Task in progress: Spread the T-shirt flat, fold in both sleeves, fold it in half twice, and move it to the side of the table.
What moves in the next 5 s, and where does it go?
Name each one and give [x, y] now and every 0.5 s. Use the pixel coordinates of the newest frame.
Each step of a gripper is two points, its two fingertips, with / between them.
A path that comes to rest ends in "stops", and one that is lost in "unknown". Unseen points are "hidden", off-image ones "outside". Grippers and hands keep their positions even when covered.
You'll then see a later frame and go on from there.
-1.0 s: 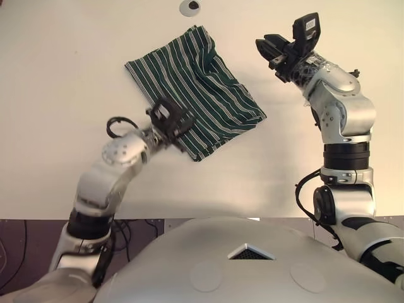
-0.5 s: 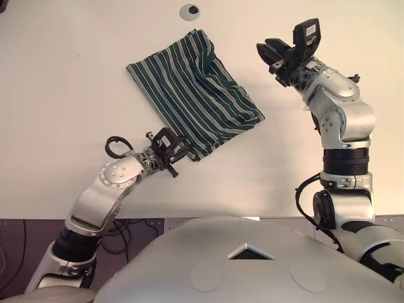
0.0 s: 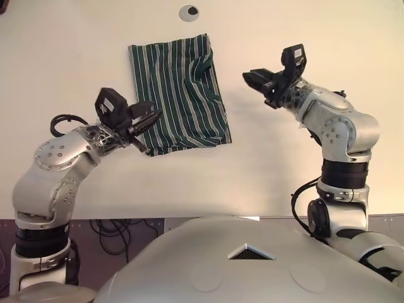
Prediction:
green striped T-shirt: [179, 95] [180, 95] [180, 95] [181, 95] [181, 95] [183, 98] [194, 106] [194, 93] [192, 80] [191, 74] [190, 72]
left gripper: [153, 103]/[162, 111] [154, 126]/[160, 128] [155, 149]/[159, 146] [159, 151]/[161, 147] [161, 151]/[163, 147] [163, 152]/[164, 150] [164, 151]/[165, 150] [157, 104]/[158, 102] [150, 64]/[151, 61] [153, 51]/[154, 48] [140, 34]/[143, 28]
right gripper: [242, 74]/[251, 71] [233, 100]/[239, 100] [223, 126]/[227, 129] [229, 134]/[232, 137] [225, 141]/[228, 142] [230, 141]/[231, 142] [249, 142]/[251, 143] [241, 86]/[242, 87] [232, 42]/[233, 44] [225, 44]/[227, 45] [201, 43]/[206, 40]

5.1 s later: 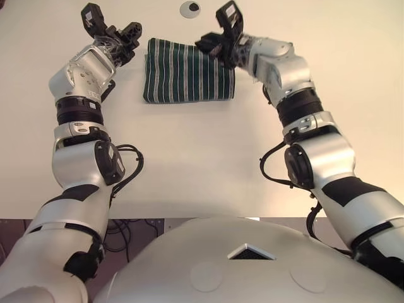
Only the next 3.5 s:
green striped T-shirt: [190, 72] [204, 67] [261, 47] [275, 41] stops
left gripper: [136, 30]/[140, 24] [125, 46]/[129, 44] [126, 47]/[131, 46] [124, 54]/[130, 53] [130, 69]/[141, 67] [136, 79]/[152, 80] [135, 68]/[150, 67] [138, 70]/[153, 70]
right gripper: [195, 43]/[201, 39] [221, 69]/[225, 63] [275, 60]/[278, 56] [278, 49]/[283, 47] [323, 15]/[337, 15] [297, 74]/[307, 73] [293, 74]/[302, 71] [292, 73]/[302, 69]

